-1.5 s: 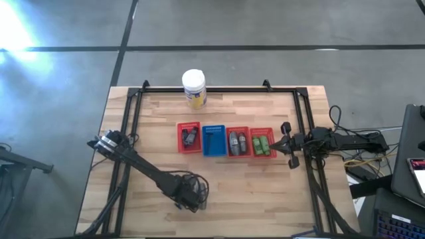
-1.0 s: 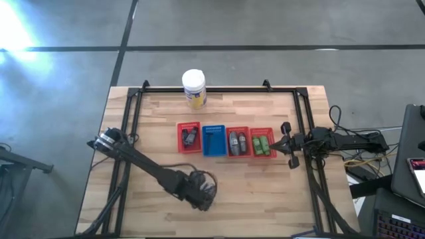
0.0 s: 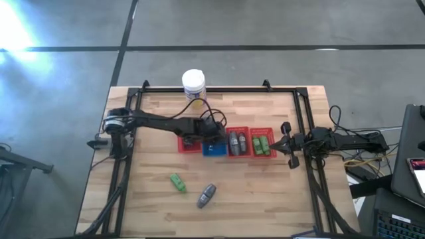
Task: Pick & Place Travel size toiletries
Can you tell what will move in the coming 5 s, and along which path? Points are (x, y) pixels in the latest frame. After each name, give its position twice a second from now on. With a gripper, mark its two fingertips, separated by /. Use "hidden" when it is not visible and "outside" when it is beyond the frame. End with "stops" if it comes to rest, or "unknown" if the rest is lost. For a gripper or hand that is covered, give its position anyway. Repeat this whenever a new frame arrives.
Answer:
gray toiletry bottle: (207, 196) (207, 196) (207, 196) (207, 196) (207, 196) (207, 196) (207, 196) (208, 197) (210, 197) (218, 190) (234, 172)
robot's left gripper: (217, 138)/(218, 138) (214, 140)/(217, 140) (217, 138)/(222, 139) (224, 147)/(228, 149) (209, 179)/(213, 182) (207, 189)/(215, 193) (206, 194)/(216, 200) (209, 195)/(218, 203) (210, 194)/(216, 201) (219, 188)/(225, 194) (250, 169)/(255, 174)

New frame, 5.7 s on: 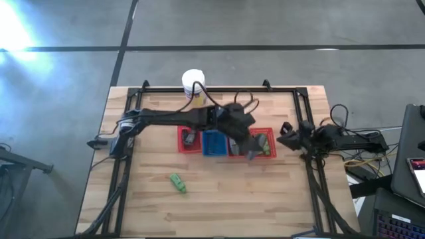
gray toiletry bottle: (256, 147) (262, 130) (263, 121) (262, 120) (262, 121) (261, 123) (260, 126) (258, 129) (250, 139) (244, 141) (242, 140)
robot's left gripper: (257, 143)/(260, 147) (265, 121)/(266, 124) (264, 115)/(265, 117) (262, 115)/(264, 117) (262, 117)/(264, 120) (263, 119)/(264, 122) (262, 120)/(263, 124) (243, 127)/(246, 134) (216, 125)/(219, 135) (201, 135)/(205, 143) (185, 153)/(187, 162)
robot's right gripper: (276, 140)/(276, 140) (284, 129)/(284, 129) (275, 131)/(275, 130) (264, 133)/(262, 129) (256, 131)/(255, 125) (254, 131)/(253, 126) (254, 130)/(254, 127) (253, 132)/(254, 130) (244, 144)/(248, 143) (238, 147)/(243, 146) (237, 146)/(243, 145)

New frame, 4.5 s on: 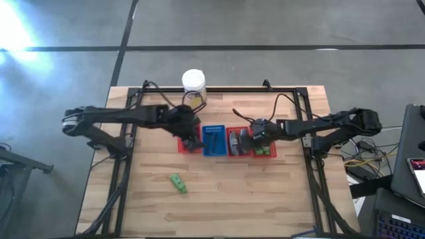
green toiletry bottle: (178, 183) (178, 183) (178, 183) (179, 183) (186, 179) (205, 167) (228, 155) (234, 154) (241, 154) (247, 151) (252, 148)
robot's left gripper: (201, 135)/(205, 143) (185, 153)/(187, 162) (182, 177)/(176, 187) (182, 176)/(174, 185) (182, 179)/(178, 184) (202, 163)/(201, 169) (226, 146)/(224, 152) (238, 142)/(237, 148) (241, 141)/(240, 147) (241, 141)/(239, 147) (234, 139)/(232, 148)

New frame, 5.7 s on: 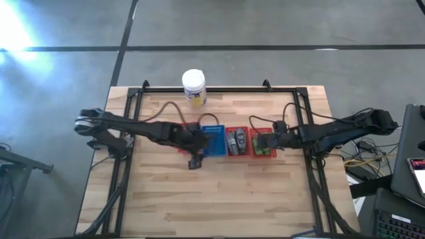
green toiletry bottle: (260, 143) (261, 136) (265, 134) (266, 134) (264, 133) (264, 133) (264, 132) (265, 138) (263, 145) stops
robot's left gripper: (208, 144)/(209, 154) (188, 140)/(191, 148) (181, 133)/(186, 139) stops
robot's right gripper: (261, 140)/(267, 140) (257, 150)/(265, 148) (260, 141)/(270, 142) (269, 134)/(280, 134) (265, 131)/(274, 131) (264, 129)/(269, 128) (264, 130)/(267, 130) (268, 134)/(270, 133) (260, 143)/(262, 141) (254, 131)/(259, 126) (264, 130)/(268, 124)

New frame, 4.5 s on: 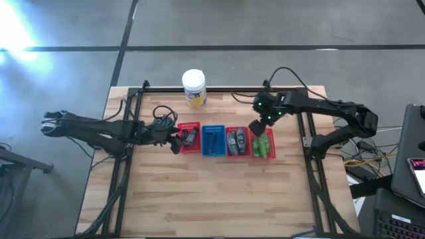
robot's left gripper: (181, 129)/(187, 135) (182, 130)/(187, 136) (179, 121)/(185, 127) (178, 119)/(185, 125) (178, 119)/(185, 125) (178, 119)/(185, 125) (178, 119)/(185, 125) (178, 119)/(185, 125) (178, 120)/(185, 126) (175, 115)/(180, 120) (161, 113)/(164, 120)
robot's right gripper: (254, 131)/(259, 126) (264, 130)/(268, 124) (269, 126)/(269, 119) (271, 120)/(271, 112) (271, 122)/(270, 113) (276, 142)/(275, 125) (274, 144)/(272, 129) (273, 144)/(270, 132) stops

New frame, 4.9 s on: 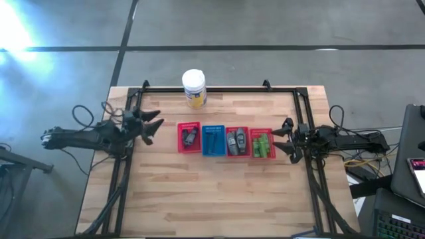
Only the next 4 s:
robot's left gripper: (162, 112)/(166, 119) (157, 115)/(160, 124) (165, 127)/(165, 137) (166, 131)/(166, 140) stops

